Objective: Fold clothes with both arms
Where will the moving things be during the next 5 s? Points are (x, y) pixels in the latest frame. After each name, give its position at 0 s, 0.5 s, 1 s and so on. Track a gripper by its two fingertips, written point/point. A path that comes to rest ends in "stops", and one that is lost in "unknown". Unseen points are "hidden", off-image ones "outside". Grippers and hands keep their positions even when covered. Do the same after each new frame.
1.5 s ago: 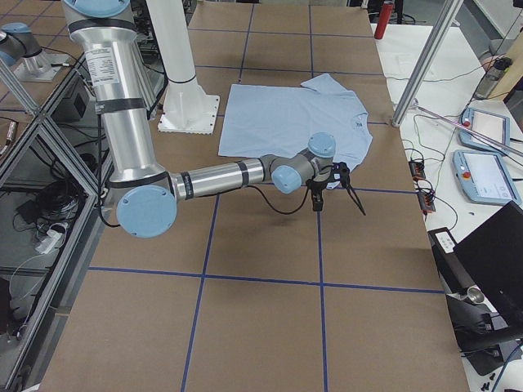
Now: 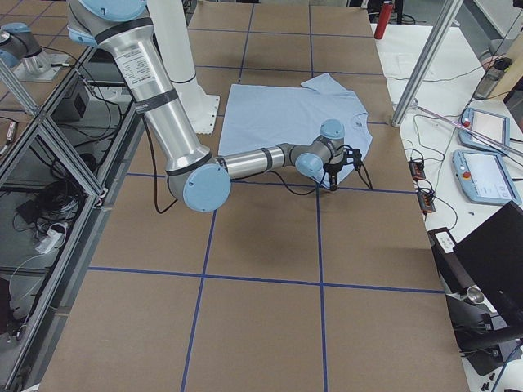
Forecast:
robot's left gripper: outside outside outside outside (308, 10)/(305, 15) (319, 42)/(320, 47) (322, 64)/(325, 71) (322, 72)/(324, 79) (325, 77)/(325, 78) (330, 81)/(330, 81) (328, 96)/(328, 96)
robot's right gripper: (332, 179)/(333, 191) (333, 184)/(333, 184) (334, 146)/(334, 146) (334, 125)/(334, 125) (326, 108)/(326, 118) (317, 99)/(316, 116) (310, 97)/(310, 115) (310, 98)/(309, 116) (310, 99)/(309, 117) stops

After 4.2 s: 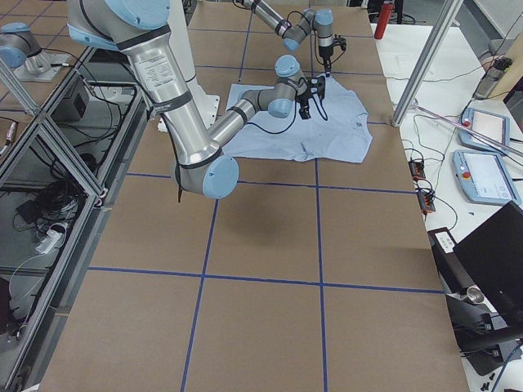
robot's left gripper: (326, 78)/(326, 78) (329, 86)/(330, 86) (328, 97)/(329, 98) (319, 84)/(323, 87) (311, 75)/(315, 77) (311, 75)/(315, 77) (310, 75)/(314, 77) (310, 75)/(314, 76) (310, 75)/(314, 76) (304, 73)/(308, 74) (269, 73)/(274, 76)
robot's right gripper: (310, 99)/(309, 117) (310, 101)/(309, 119) (310, 103)/(308, 121) (286, 109)/(281, 127) (248, 124)/(239, 138) (230, 137)/(220, 148) (227, 145)/(217, 155) (223, 149)/(217, 156) (221, 153)/(218, 156) (219, 151)/(219, 151) (220, 148)/(220, 148)

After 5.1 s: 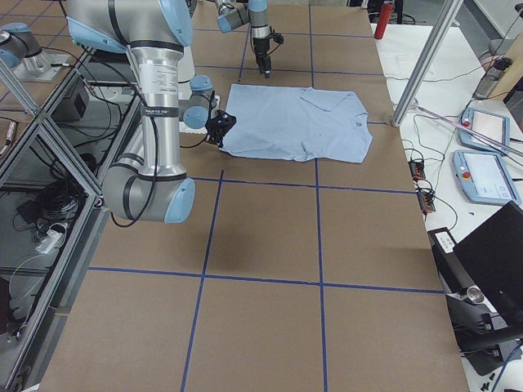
light blue T-shirt: (295, 123) (295, 123) (296, 123) (296, 123) (296, 123) (296, 123) (290, 118) (300, 120) (312, 123) (320, 124) (321, 123)
robot's left gripper: (261, 75)/(266, 79) (242, 80)/(248, 85) (236, 82)/(241, 87) (231, 84)/(236, 89) (231, 85)/(235, 89) (232, 86)/(232, 86) (227, 72)/(227, 72) (253, 64)/(253, 64) (294, 67)/(294, 67) (319, 76)/(319, 77) (330, 80)/(330, 80)
robot's right gripper: (221, 147)/(221, 147) (226, 143)/(226, 143) (226, 142)/(226, 143) (225, 142)/(225, 143) (225, 142)/(225, 142) (226, 141)/(225, 141) (220, 133)/(220, 133) (255, 126)/(255, 126) (313, 135)/(313, 136) (340, 147)/(340, 147) (348, 149)/(348, 149)

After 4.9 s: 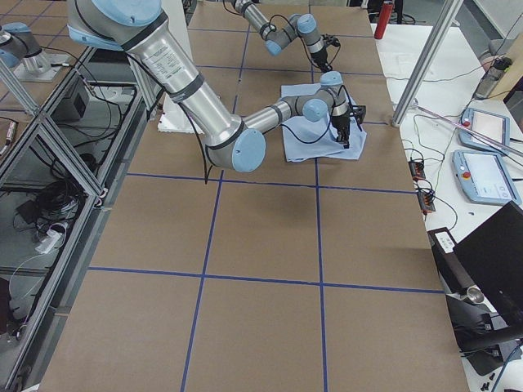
light blue T-shirt: (321, 123) (322, 123) (322, 123) (322, 123) (322, 123) (322, 123) (313, 128) (302, 133) (290, 139) (274, 144) (257, 147)
robot's left gripper: (328, 80)/(328, 80) (331, 81)/(331, 81) (330, 81)/(332, 82) (331, 77)/(333, 78) (329, 75)/(331, 77) (329, 75)/(331, 77) (329, 75)/(331, 77) (328, 75)/(331, 77) (328, 75)/(330, 76) (317, 73)/(319, 74) (289, 83)/(292, 85)
robot's right gripper: (347, 148)/(347, 148) (349, 152)/(349, 152) (348, 153)/(347, 155) (341, 146)/(339, 153) (308, 144)/(301, 155) (296, 153)/(289, 163) (292, 157)/(289, 162) (288, 157)/(287, 157) (249, 152)/(249, 152) (196, 139)/(195, 141) (216, 128)/(208, 142)

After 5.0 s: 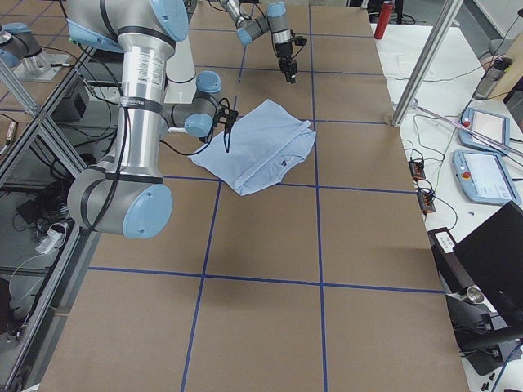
light blue T-shirt: (257, 147) (257, 147) (262, 144) (269, 138) (278, 132) (298, 122) (315, 114) stops
robot's left gripper: (289, 83)/(293, 84) (268, 98)/(273, 101) (267, 100)/(271, 103) (270, 99)/(270, 99) (303, 80)/(303, 80) (346, 79)/(346, 79) (351, 73)/(353, 74) (327, 60)/(330, 61) stops
robot's right gripper: (215, 129)/(208, 142) (280, 126)/(269, 143) (290, 128)/(280, 145) (291, 128)/(280, 146) (293, 124)/(282, 141) (293, 116)/(283, 134) (291, 108)/(283, 126) (287, 107)/(283, 123) (276, 112)/(280, 123) (270, 118)/(277, 127) (270, 129)/(278, 137)

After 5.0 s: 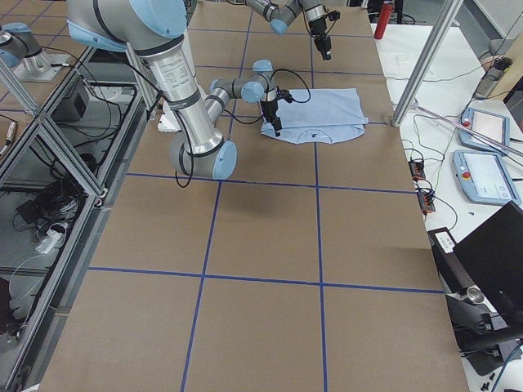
light blue T-shirt: (315, 115) (315, 119) (315, 119) (315, 119) (315, 119) (315, 119) (313, 120) (302, 122) (291, 125) stops
robot's left gripper: (325, 61)/(328, 61) (325, 61)/(328, 61) (325, 61)/(328, 61) (324, 61)/(328, 61) (324, 61)/(328, 61) (324, 61)/(328, 61) (324, 61)/(328, 61) (307, 68)/(312, 68) (270, 81)/(275, 83) (238, 93)/(244, 97) (233, 94)/(239, 98)
robot's right gripper: (270, 128)/(278, 137) (270, 147)/(280, 155) (272, 147)/(280, 156) (274, 129)/(271, 142) (274, 132)/(267, 145) (272, 137)/(268, 143) (271, 138)/(270, 139) (255, 134)/(255, 135) (238, 130)/(238, 131) stops

